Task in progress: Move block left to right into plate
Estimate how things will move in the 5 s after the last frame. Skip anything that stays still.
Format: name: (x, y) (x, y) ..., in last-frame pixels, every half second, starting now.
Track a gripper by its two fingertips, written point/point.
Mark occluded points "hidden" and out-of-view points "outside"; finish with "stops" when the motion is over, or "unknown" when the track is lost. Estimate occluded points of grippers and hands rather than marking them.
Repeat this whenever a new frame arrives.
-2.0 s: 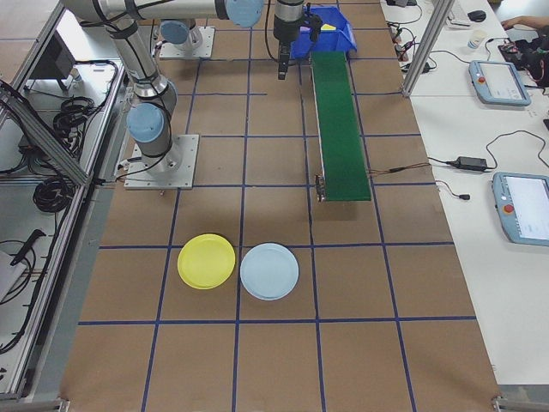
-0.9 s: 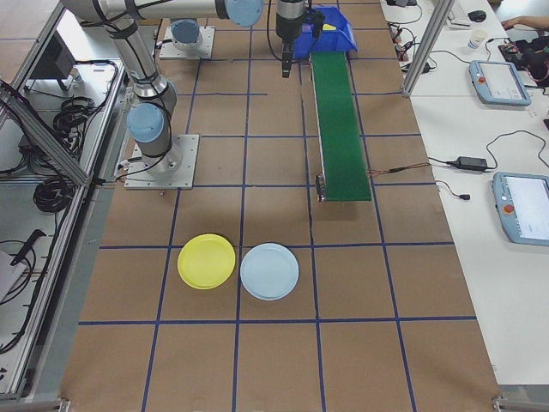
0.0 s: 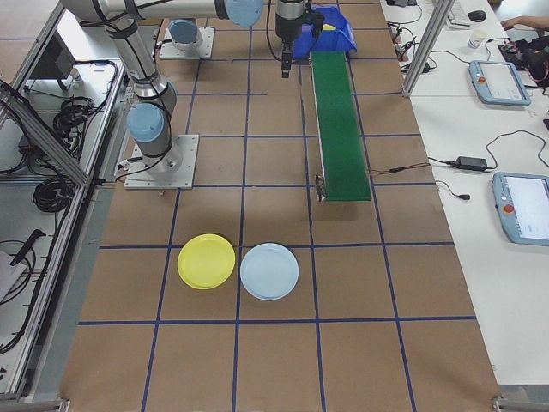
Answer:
purple block: hidden hidden hidden hidden hidden (336, 25) (334, 37) (332, 49) (330, 59) (331, 64) (332, 69)
robot's left gripper: (308, 14)/(307, 22) (303, 28)/(302, 37) (300, 40)/(300, 43) (311, 19)/(310, 22) (322, 5)/(322, 8) (332, 33)/(332, 37) (328, 43)/(329, 54) (326, 40)/(327, 51) (331, 15)/(331, 26) (331, 4)/(333, 15) (325, 18)/(333, 27)
robot's right gripper: (287, 59)/(286, 77) (287, 60)/(285, 78) (286, 62)/(284, 79) (286, 62)/(284, 79) (286, 62)/(284, 79) (285, 62)/(284, 79) (285, 62)/(284, 80) (285, 62)/(284, 80) (285, 62)/(284, 80) (286, 64)/(285, 82) (299, 78)/(297, 97)

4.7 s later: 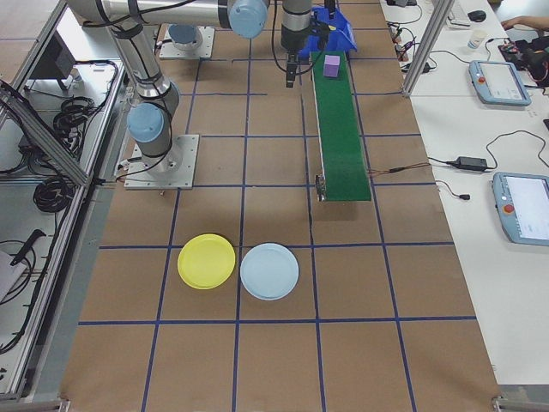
purple block: (331, 66) (332, 71) (333, 76) (334, 81) (335, 87) (335, 90) hidden hidden hidden hidden hidden
yellow block: (328, 32) (328, 32) (328, 32) (328, 31) (331, 26) (333, 21) (333, 16) (331, 24) (329, 40) (332, 46) (334, 51)
robot's left gripper: (329, 11)/(333, 22) (323, 23)/(334, 30) (324, 26)/(337, 32) (329, 35)/(336, 38) (333, 39)/(335, 39) (338, 17)/(340, 17) (339, 8)/(341, 9) (331, 30)/(333, 30) (333, 43)/(334, 44) (331, 38)/(338, 45) (333, 34)/(340, 42)
robot's right gripper: (292, 69)/(290, 87) (304, 94)/(301, 114) (318, 129)/(317, 150) (330, 135)/(330, 157) (340, 128)/(341, 152) (341, 122)/(343, 146) stops

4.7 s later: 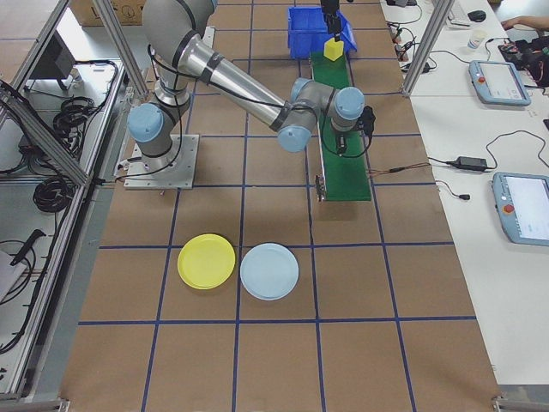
purple block: hidden hidden (341, 136) (341, 141) (342, 147) (339, 164) (330, 198) (310, 224) (284, 247) (269, 261) (269, 261)
yellow block: (334, 49) (334, 53) (335, 58) (336, 63) (337, 68) (338, 73) (339, 78) (339, 83) (340, 89) (341, 94) (341, 99)
robot's left gripper: (332, 37)/(339, 45) (334, 26)/(340, 33) outside/(327, 4) outside outside outside stops
robot's right gripper: (338, 123)/(339, 147) (342, 124)/(345, 147) (343, 128)/(344, 152) (345, 125)/(345, 149) (346, 130)/(345, 152) (345, 157)/(345, 161) (339, 190)/(340, 195) (291, 244)/(292, 255) (266, 248)/(268, 276) (280, 223)/(283, 250) (319, 170)/(320, 194)

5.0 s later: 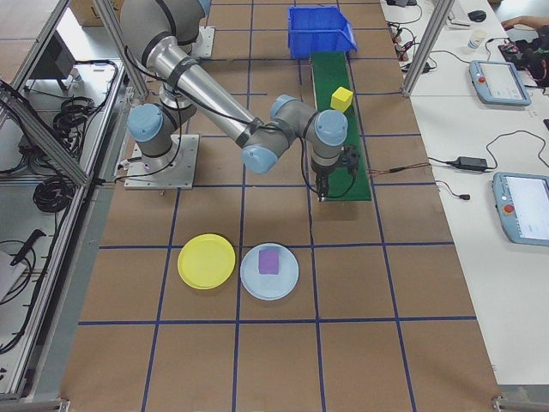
yellow block: (341, 100) (342, 106) (343, 113) (344, 119) (345, 126) (346, 133) (347, 139) (345, 147) (321, 175) (264, 216) (218, 248)
robot's right gripper: (321, 167)/(322, 191) (340, 134)/(336, 158) (348, 116)/(341, 139) (351, 115)/(342, 136) (352, 119)/(343, 140) (352, 120)/(343, 141) (350, 131)/(346, 141) (346, 148)/(345, 151) (320, 179)/(320, 183) (259, 223)/(259, 228) (216, 237)/(213, 261)

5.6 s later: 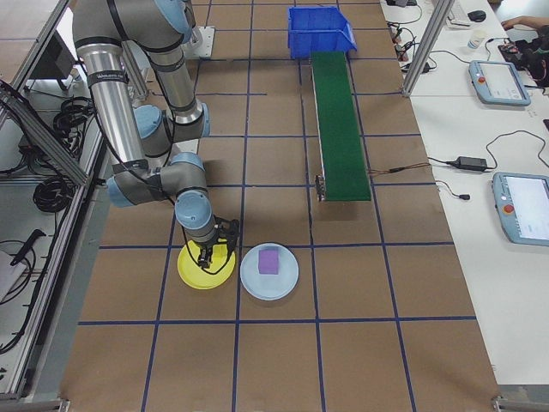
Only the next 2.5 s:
robot's right gripper: (215, 235)/(210, 261) (253, 203)/(249, 228) (293, 145)/(292, 166) (291, 82)/(292, 100) (286, 61)/(286, 79) (285, 60)/(284, 78)

